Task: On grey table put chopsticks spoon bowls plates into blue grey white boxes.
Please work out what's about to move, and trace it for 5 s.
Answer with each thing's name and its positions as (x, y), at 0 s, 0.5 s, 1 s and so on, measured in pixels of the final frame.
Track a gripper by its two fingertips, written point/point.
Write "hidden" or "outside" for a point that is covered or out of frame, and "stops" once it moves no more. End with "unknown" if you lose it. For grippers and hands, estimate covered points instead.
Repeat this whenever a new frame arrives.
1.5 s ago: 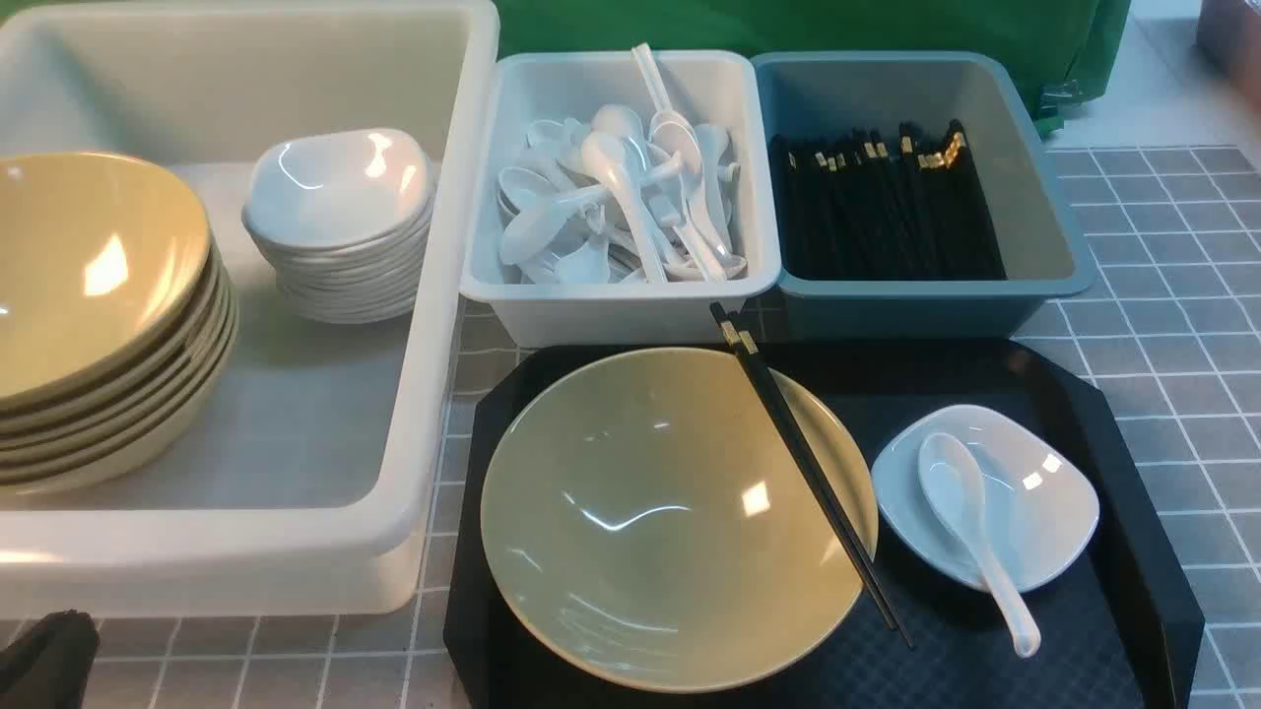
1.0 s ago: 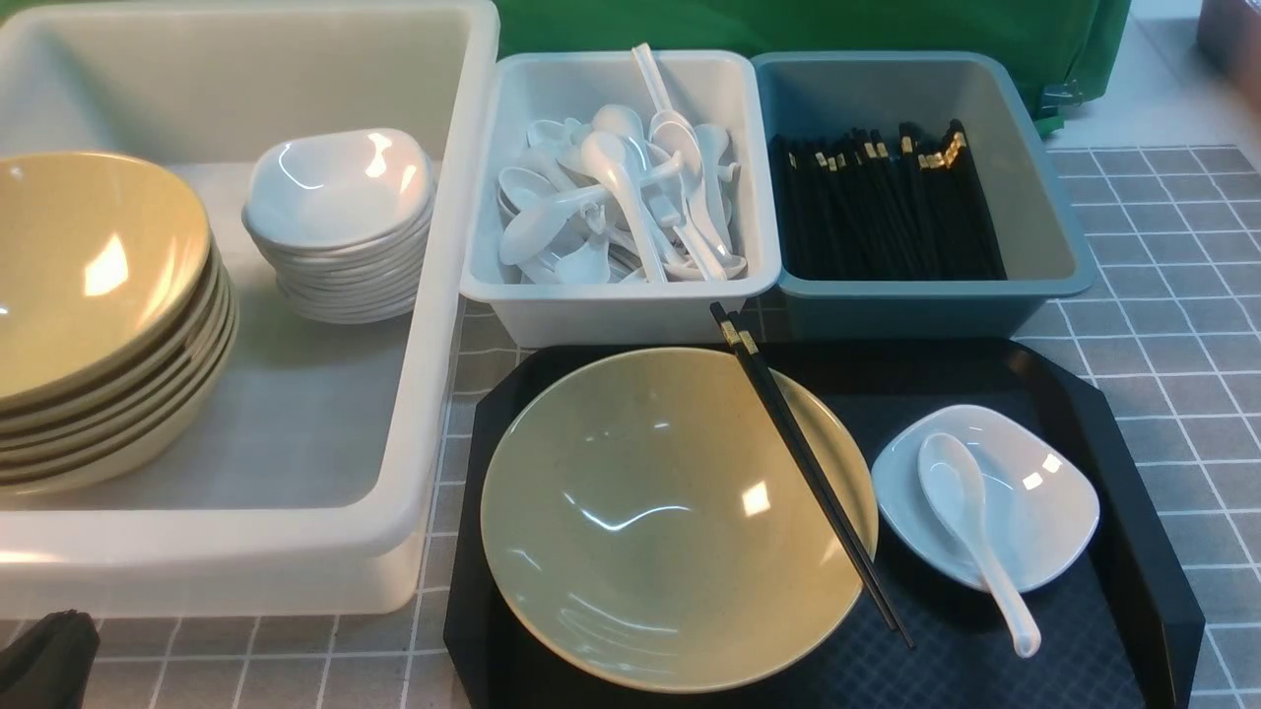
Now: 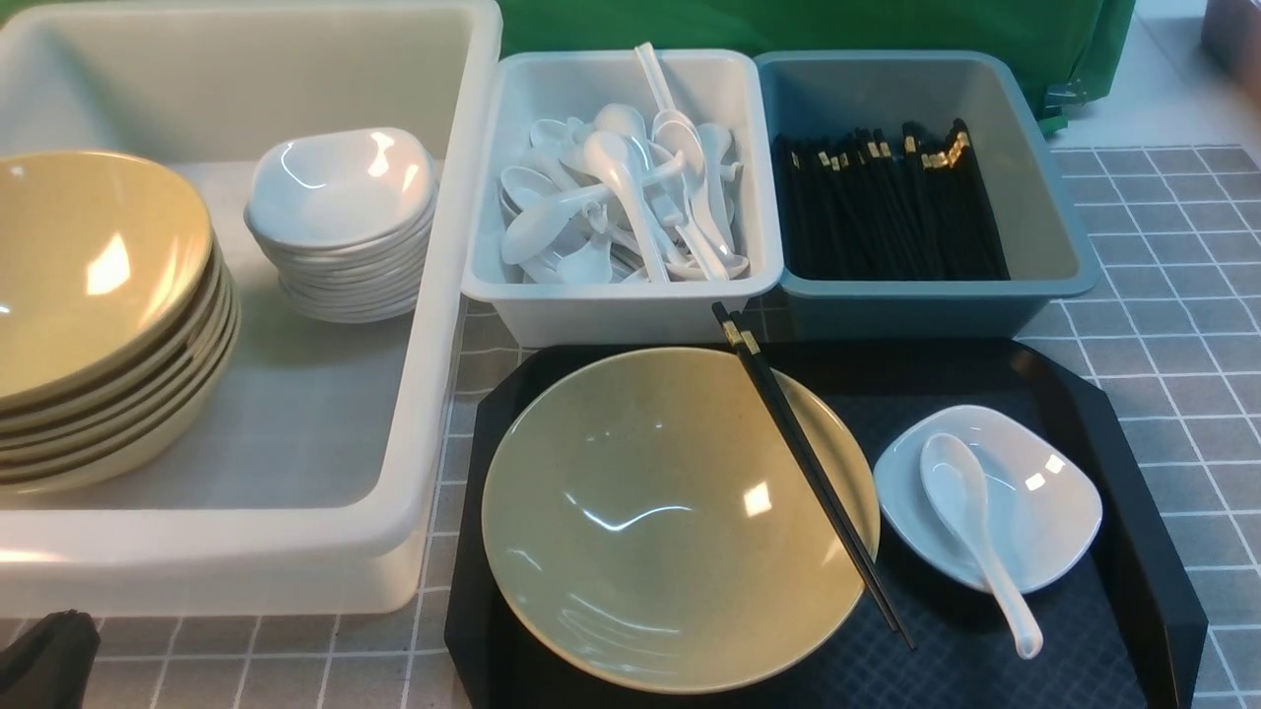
pair of black chopsticks: (810, 471) (810, 471) (810, 471) (810, 471) (810, 471) (810, 471) (812, 469) (815, 467) (818, 464) (816, 401) (839, 260)
robot's left gripper: (76, 636)/(76, 636) (76, 636)/(76, 636) (116, 603)/(116, 603) (124, 572)/(124, 572) (77, 364)/(77, 364) (274, 433)/(274, 433) (434, 465)/(434, 465) (411, 540)/(411, 540) (430, 520)/(430, 520) (435, 514)/(435, 514) (559, 392)/(559, 393)
robot's right gripper: outside outside outside outside outside (1099, 455)/(1103, 450) (814, 424)/(843, 398) (764, 448)/(823, 403) (767, 460)/(815, 427) (770, 414)/(778, 408) (799, 240)/(807, 236)

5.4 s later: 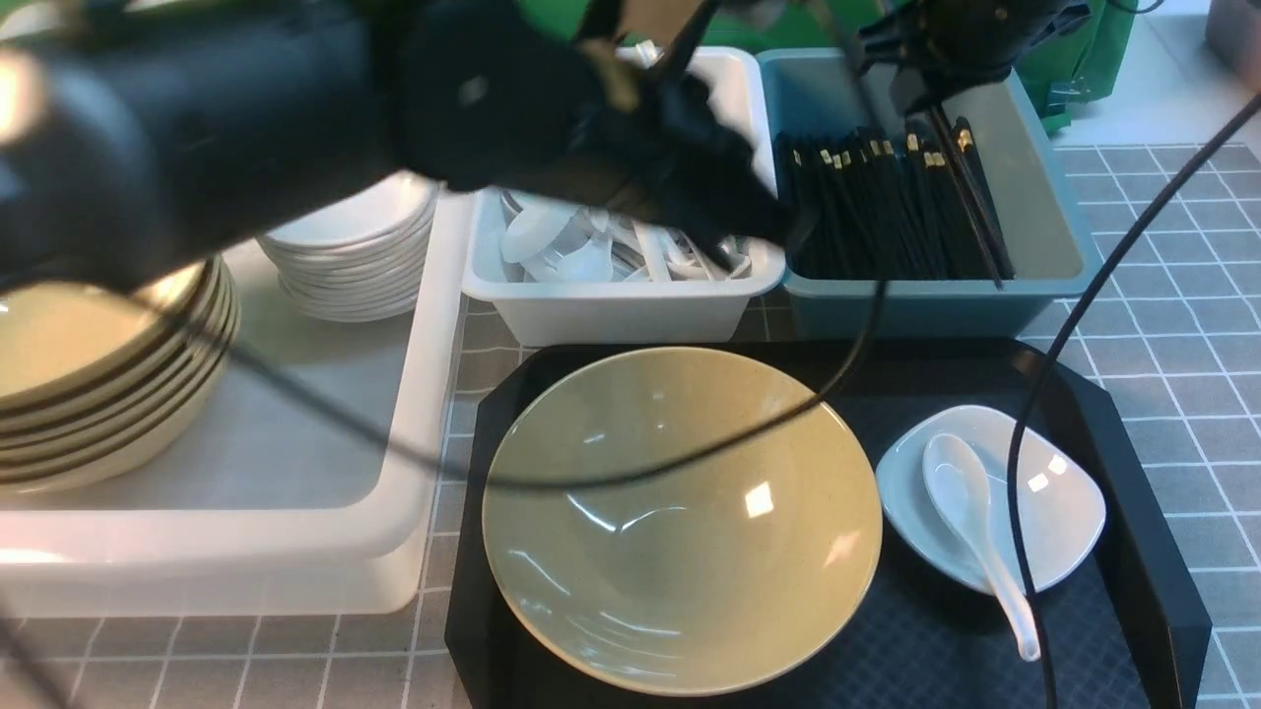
pair of black chopsticks: (948, 150) (947, 177) (940, 195) (925, 200) (910, 206) stops
white soup spoon: (973, 528) (973, 528) (973, 528) (973, 528) (973, 528) (973, 528) (973, 528) (981, 536) (993, 374) (792, 83) (678, 173)
robot's left gripper: (752, 190)/(752, 190) (788, 161)/(788, 161) (773, 240)/(773, 241) (766, 235)/(767, 235) (711, 231)/(711, 231) (620, 346)/(620, 347) (679, 368)/(679, 368) (684, 365)/(684, 365) (451, 307)/(451, 308) (361, 366)/(361, 366) (374, 373)/(375, 374)
robot's right gripper: (896, 104)/(904, 103) (900, 71)/(907, 72) (875, 117)/(934, 121) (899, 166)/(962, 162) (914, 164)/(974, 154) (1026, 432)/(1085, 407) (958, 543)/(1012, 523) (958, 560)/(989, 549) (959, 402)/(989, 388) (741, 77)/(771, 71) (631, 90)/(693, 75)

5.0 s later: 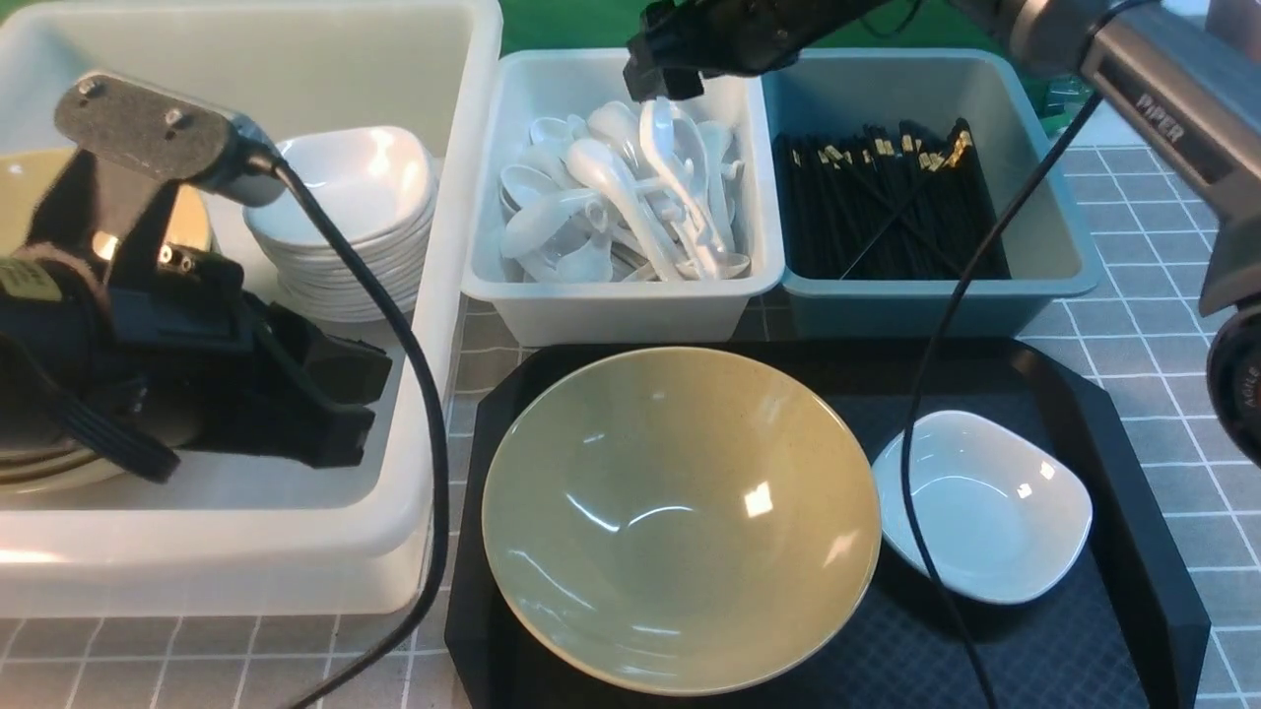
large tan bowl: (680, 520) (680, 520) (680, 520) (701, 512) (640, 341) (83, 114) (58, 204) (39, 258) stops
robot's left gripper: (374, 373)/(375, 374) (524, 273)/(578, 322) (578, 321)/(633, 370) (596, 403)/(614, 417) (502, 213)/(505, 214) outside outside outside (21, 86)/(127, 80) (703, 358)/(777, 404) (852, 419)/(917, 465)
robot's right gripper: (631, 90)/(693, 75) (714, 89)/(770, 68) (949, 363)/(976, 339) (980, 409)/(1006, 382) (875, 349)/(879, 344) (708, 275)/(711, 268) (727, 305)/(729, 296) (727, 306)/(730, 295) (753, 292)/(757, 283) (1097, 469)/(1103, 461) outside

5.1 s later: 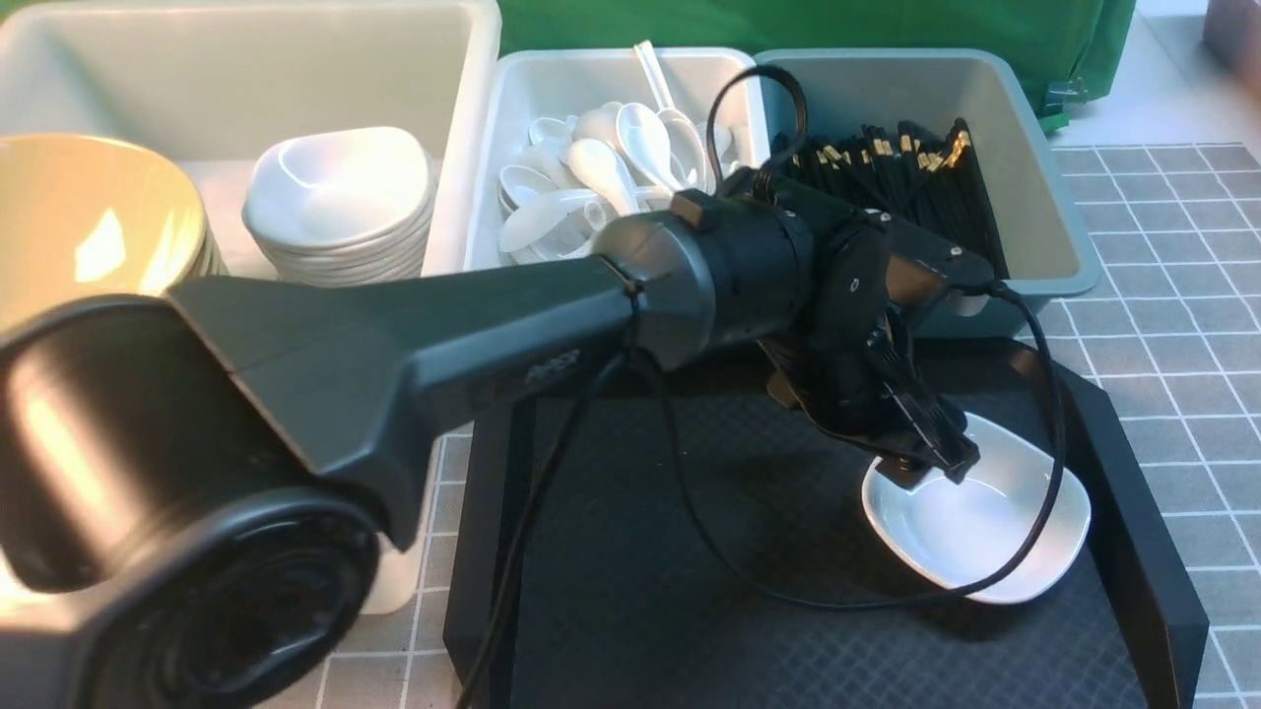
small white dish: (977, 506) (752, 344) (493, 156) (334, 67) (326, 126) (329, 169) (335, 182) stops
robot's left gripper: (861, 425)/(926, 469) (907, 481)/(916, 487) (639, 57)/(641, 58) (205, 42)/(207, 42) (264, 121)/(280, 120) (210, 112)/(303, 125) outside (7, 286)/(8, 286) outside outside outside
robot's right gripper: outside outside (1090, 393)/(1098, 384) (715, 500)/(720, 487) (769, 492)/(774, 478) (782, 501)/(787, 487) (871, 418)/(878, 403) (1098, 339)/(1110, 318) (1135, 330)/(1150, 304) (1129, 330)/(1144, 302) (1130, 351)/(1146, 321)

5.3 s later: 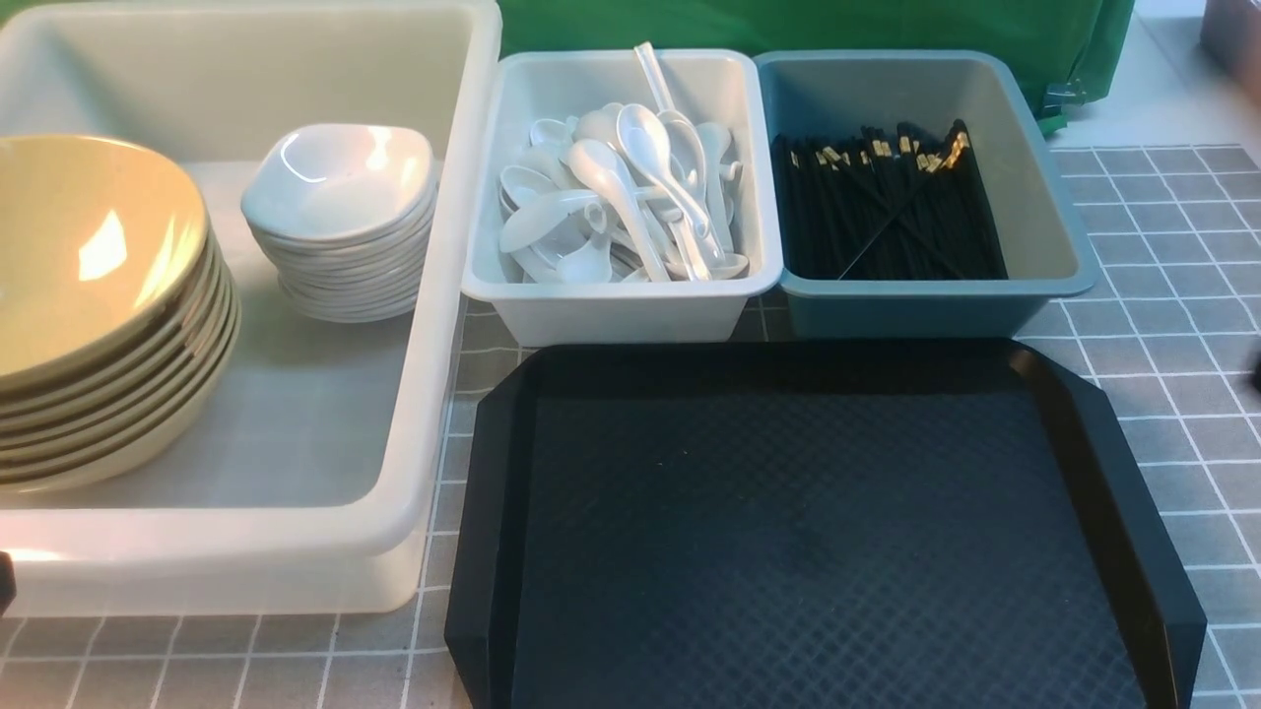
robot's left gripper: outside outside outside outside (26, 577)/(27, 577) (34, 575)/(34, 575) (77, 638)/(78, 638) stops

